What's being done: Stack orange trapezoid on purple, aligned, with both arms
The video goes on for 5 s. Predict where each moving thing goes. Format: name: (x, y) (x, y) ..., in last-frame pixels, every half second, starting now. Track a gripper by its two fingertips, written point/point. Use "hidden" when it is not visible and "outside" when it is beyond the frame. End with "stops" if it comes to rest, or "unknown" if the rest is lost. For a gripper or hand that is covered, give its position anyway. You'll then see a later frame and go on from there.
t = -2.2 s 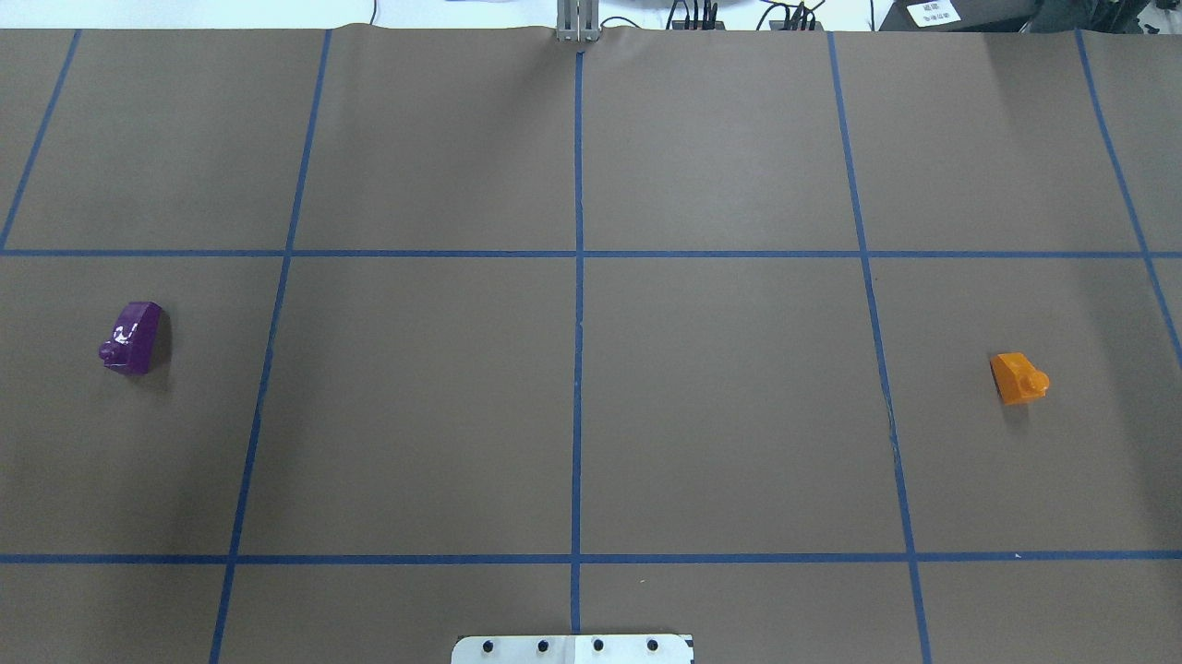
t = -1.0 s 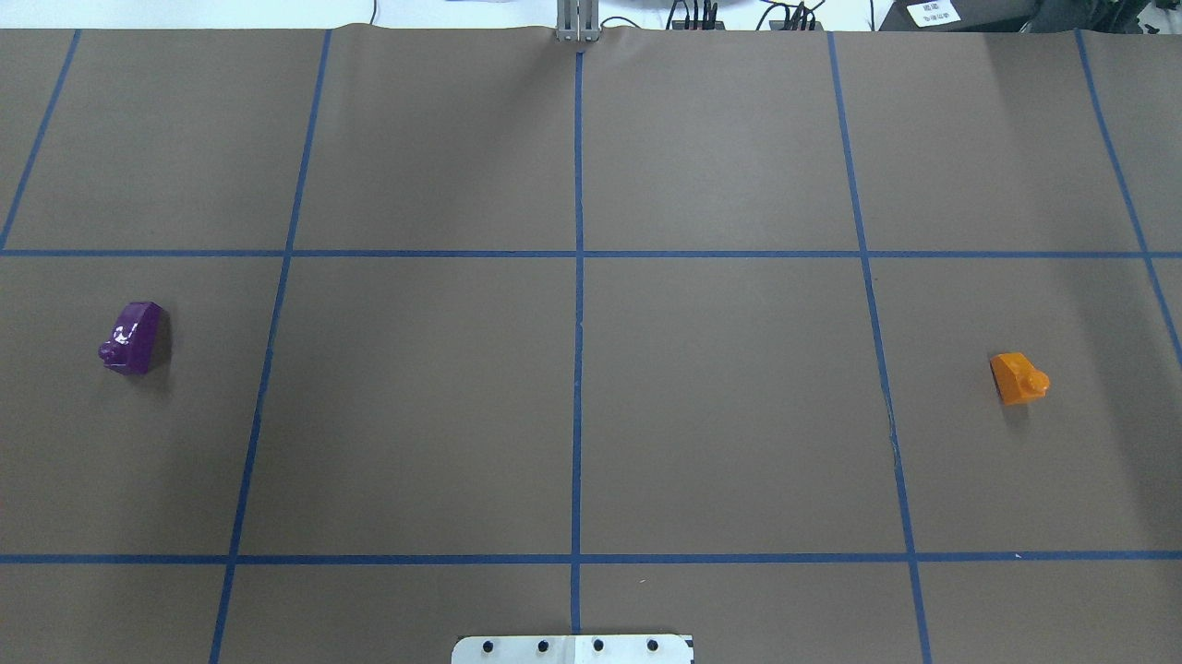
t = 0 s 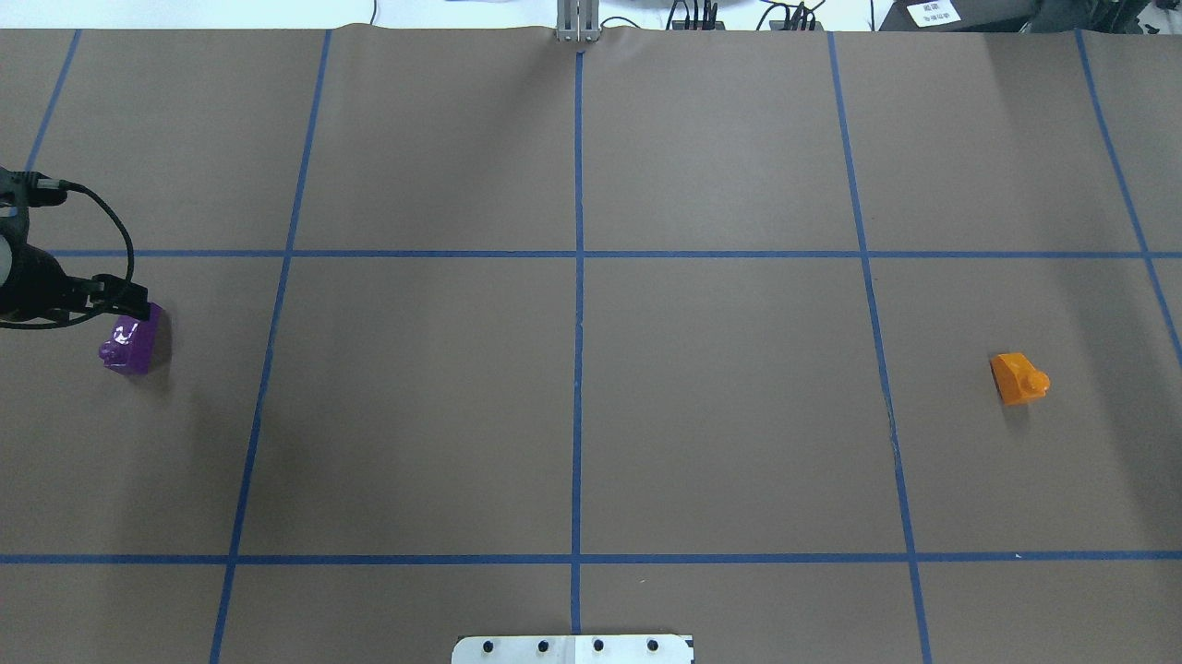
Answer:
purple trapezoid block: (131, 338) (131, 338) (131, 338) (138, 335) (165, 326) (306, 305) (462, 282) (560, 277) (582, 293) stops
robot's left gripper: (63, 313)/(140, 311) (79, 325)/(150, 326) (85, 343)/(154, 344) (106, 352)/(148, 353) (141, 348)/(166, 349) (293, 302)/(317, 306) (483, 274)/(508, 281) (548, 287)/(572, 294) (568, 305)/(591, 312) (564, 299)/(589, 307) (558, 286)/(619, 309)

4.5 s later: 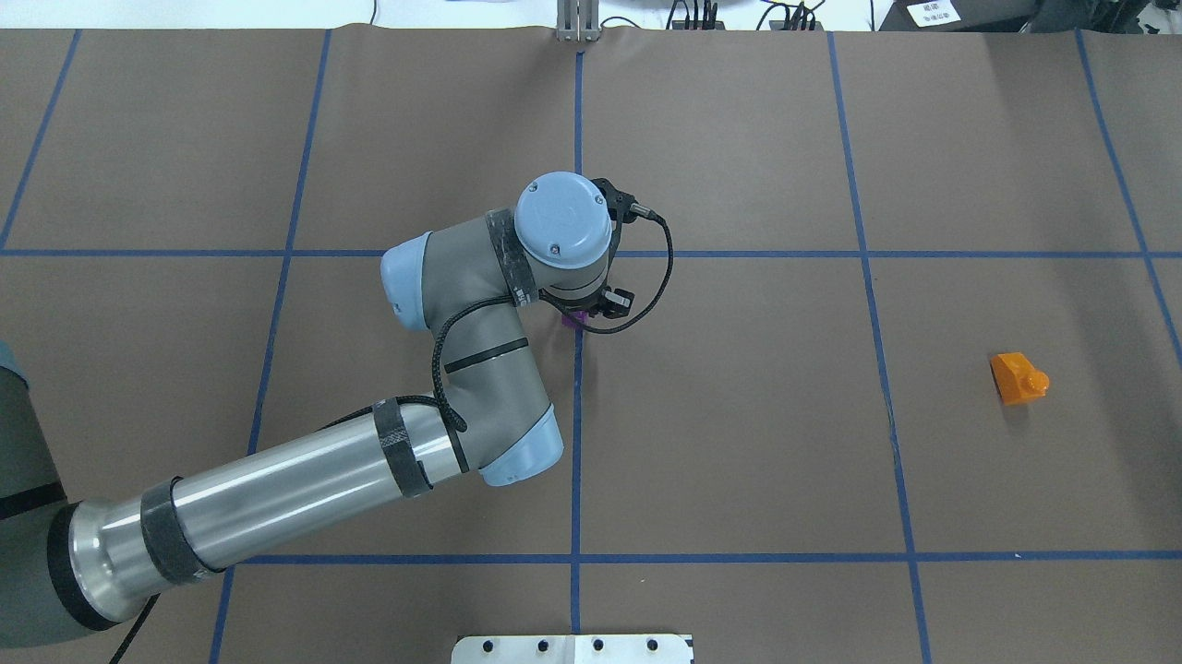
orange trapezoid block: (1019, 378) (1019, 378) (1019, 378) (1019, 378) (1019, 378) (1019, 378) (1021, 378) (1024, 378) (1000, 360) (926, 306) (852, 252)
robot's left gripper: (564, 299)/(589, 307) (559, 285)/(620, 309) (572, 248)/(641, 268) (549, 225)/(627, 244) (540, 216)/(620, 236) (536, 217)/(616, 236) (525, 222)/(604, 242) (511, 228)/(590, 248) (509, 225)/(588, 244) (469, 217)/(549, 233) (301, 192)/(378, 211)
robot's right gripper: outside outside outside (1117, 290)/outside (1021, 347)/(1088, 349) (1000, 374)/(1066, 374) (988, 377)/(1044, 377) (991, 382)/(1035, 382) (998, 389)/(1023, 389) (948, 339)/(972, 340) (837, 257)/(861, 262)

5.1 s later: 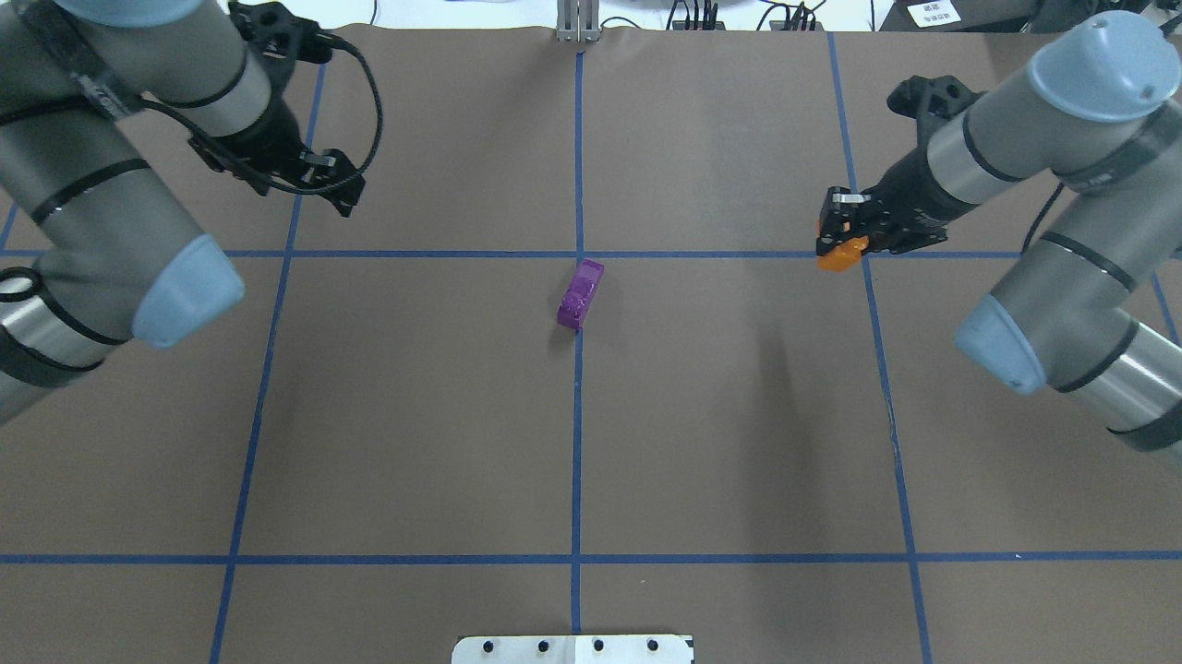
orange trapezoid block: (842, 245) (713, 249) (593, 255) (579, 276) (566, 284) (568, 286) stops
robot's left gripper: (273, 188)/(349, 208) (72, 166)/(149, 195) (8, 175)/(85, 205) (4, 184)/(80, 214) stops
robot's right gripper: (818, 252)/(842, 257) (657, 234)/(684, 243) (582, 256)/(607, 266) (569, 280)/(593, 292) (555, 286)/(578, 298) (559, 288)/(582, 299) (559, 292)/(582, 303) stops

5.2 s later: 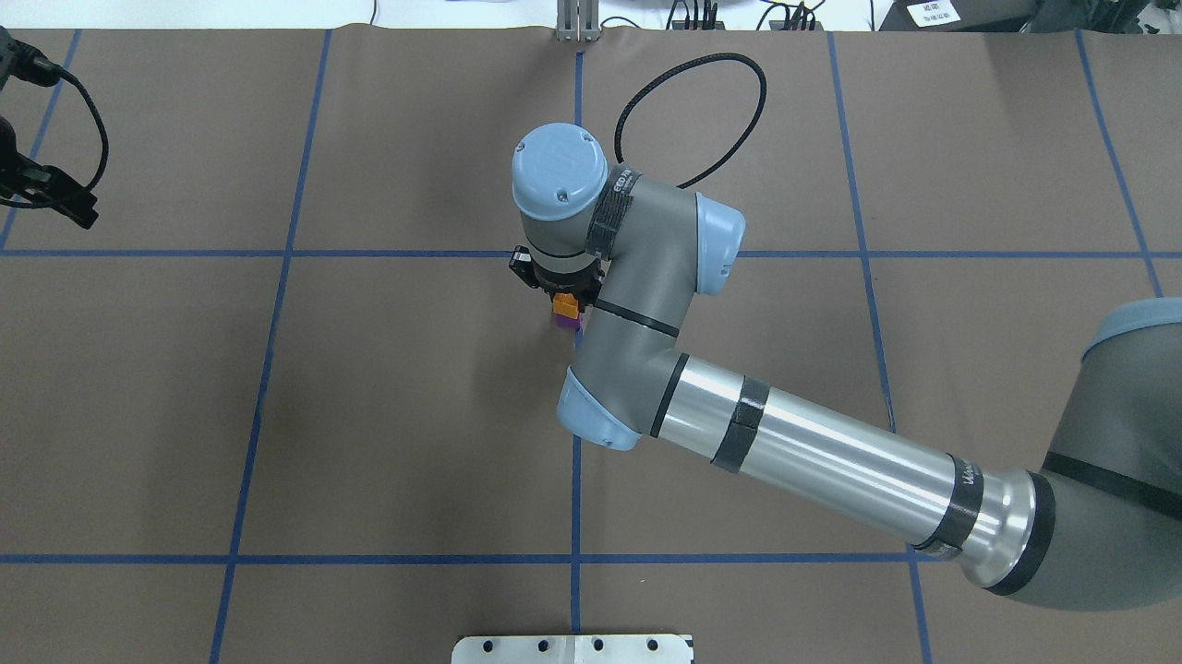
robot's left gripper: (8, 191)/(81, 220) (9, 189)/(82, 218) outside/(69, 211) outside outside outside outside outside outside stops
robot's right gripper: (557, 300)/(580, 307) (540, 285)/(588, 299) (549, 230)/(618, 254) (737, 191)/(813, 202) (993, 164)/(1069, 161) (1130, 202)/outside outside outside outside outside outside

